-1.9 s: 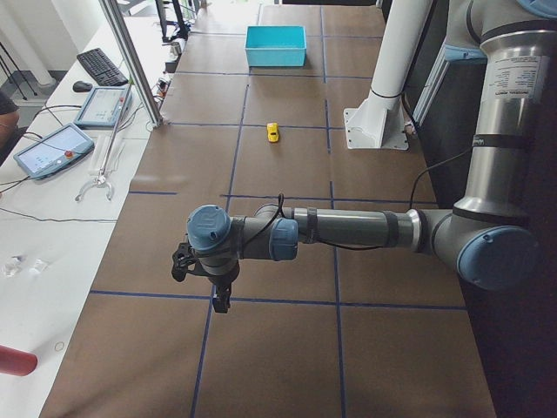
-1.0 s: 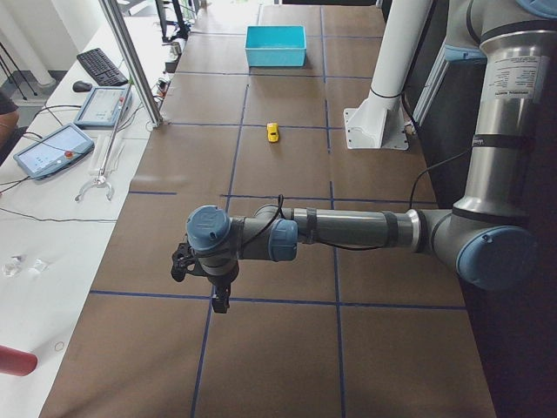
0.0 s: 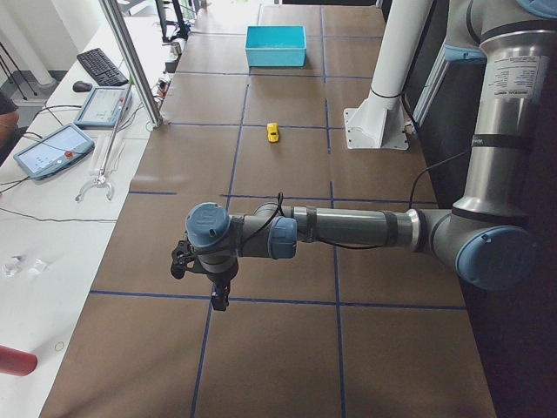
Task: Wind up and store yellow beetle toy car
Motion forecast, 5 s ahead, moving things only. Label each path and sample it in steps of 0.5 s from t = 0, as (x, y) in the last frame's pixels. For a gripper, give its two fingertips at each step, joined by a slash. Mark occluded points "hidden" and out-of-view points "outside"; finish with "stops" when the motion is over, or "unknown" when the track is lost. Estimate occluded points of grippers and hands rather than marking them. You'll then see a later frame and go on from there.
robot's left gripper: (226, 304)/(231, 272) (222, 285)/(230, 255) (220, 243)/(234, 218) (229, 199)/(247, 181) (244, 161)/(264, 148) (263, 136)/(283, 128) (263, 110)/(282, 105) (266, 105)/(285, 106) (263, 111)/(282, 113) (260, 119)/(279, 121) (259, 123)/(278, 125)

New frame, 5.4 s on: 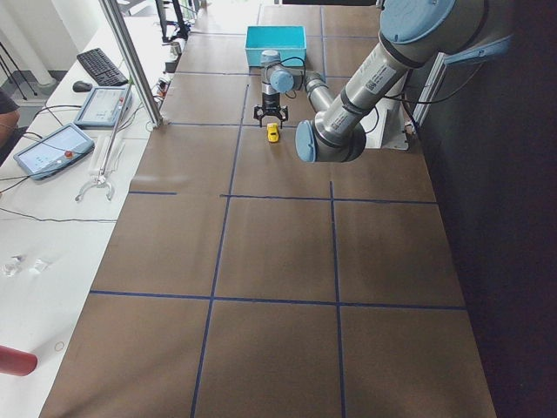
yellow beetle toy car: (272, 132) (274, 131) (274, 124) (273, 119) (273, 117) (272, 116) (272, 118) (272, 119) (272, 120) (271, 123) (270, 125)
robot's left gripper: (261, 127)/(280, 128) (265, 128)/(281, 129) (270, 122)/(280, 122) (269, 111)/(279, 112) (269, 109)/(279, 110) (268, 111)/(278, 112) (267, 113)/(277, 114) (267, 114)/(277, 115) (268, 116)/(277, 117) (267, 118)/(277, 119) (265, 122)/(275, 123)

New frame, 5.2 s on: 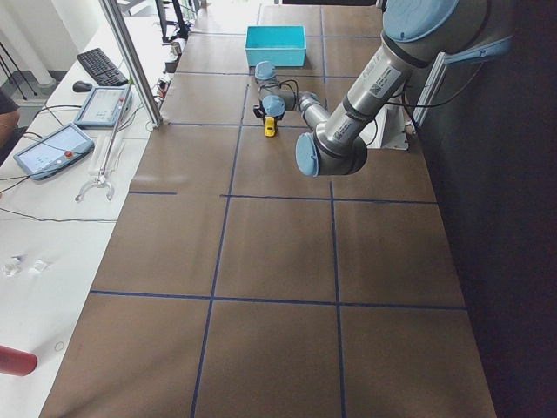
yellow beetle toy car: (270, 126) (270, 129) (270, 131) (270, 134) (270, 139) (271, 143) (271, 147) (271, 150) (271, 153) (273, 141) (277, 122)
robot's left gripper: (265, 123)/(275, 124) (265, 125)/(275, 126) (265, 126)/(276, 126) (266, 130)/(276, 130) (265, 133)/(275, 133) (265, 137)/(276, 138) (266, 142)/(276, 143) (266, 146)/(276, 146) (266, 148)/(277, 148) (267, 150)/(277, 150) (263, 149)/(282, 150)

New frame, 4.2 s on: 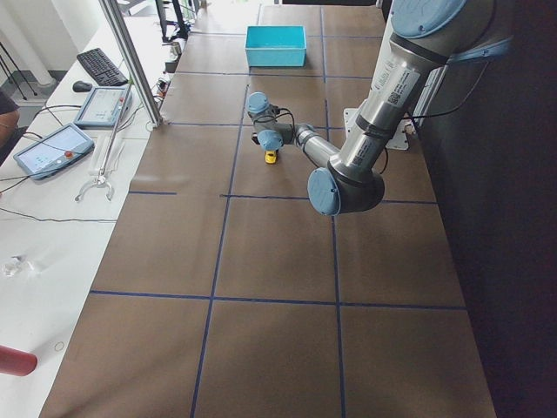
yellow beetle toy car: (271, 154) (274, 135) (278, 116) (281, 98) (283, 80) (285, 71) stops
robot's left gripper: (267, 148)/(277, 149) (267, 150)/(278, 151) (263, 148)/(282, 150) (263, 149)/(282, 150) (257, 149)/(276, 151) (240, 161)/(261, 159) (223, 179)/(244, 171) (209, 215)/(230, 201) (201, 268)/(221, 247) (213, 312)/(226, 282) (227, 319)/(234, 288)
robot's right gripper: (280, 1)/outside (281, 1)/outside (281, 1)/outside (280, 1)/outside outside outside (271, 3)/outside (276, 24)/(266, 17) (282, 35)/(267, 30) (288, 52)/(271, 49) (294, 61)/(277, 60)

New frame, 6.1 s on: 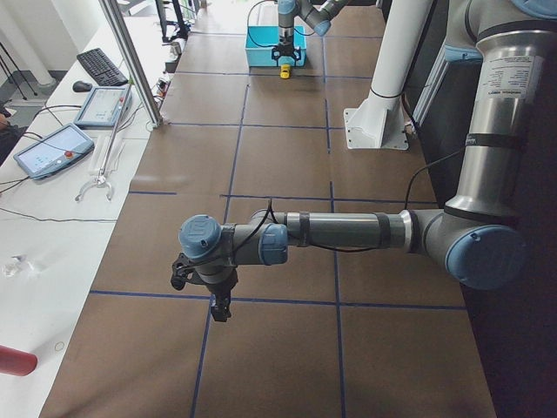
yellow beetle toy car: (285, 71) (285, 71) (284, 70) (281, 63) (279, 57) (277, 49) (277, 31) (278, 32) (279, 38) (279, 42) hidden
robot's right gripper: (295, 68)/(279, 68) (295, 70)/(279, 70) (295, 71)/(280, 71) (291, 73)/(283, 73) (287, 67)/(279, 67) (282, 49)/(274, 48) (282, 30)/(274, 30) (281, 31)/(273, 31) (282, 41)/(274, 40) (284, 47)/(277, 47) (284, 52)/(277, 52)

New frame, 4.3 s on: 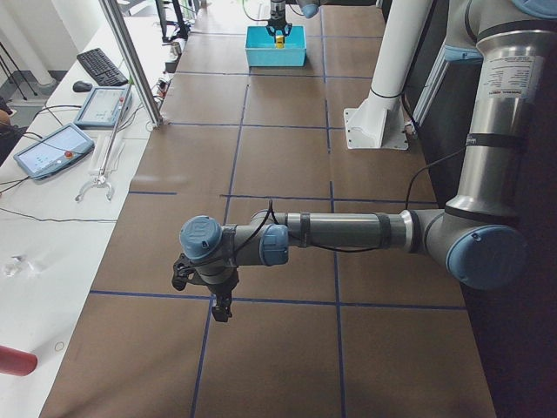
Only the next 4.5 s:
robot's right gripper: (284, 45)/(276, 45) (284, 51)/(277, 50) (284, 53)/(276, 54) (287, 51)/(272, 51) (286, 40)/(271, 40) (284, 19)/(270, 15) (282, 8)/(276, 1) (281, 2)/outside stops

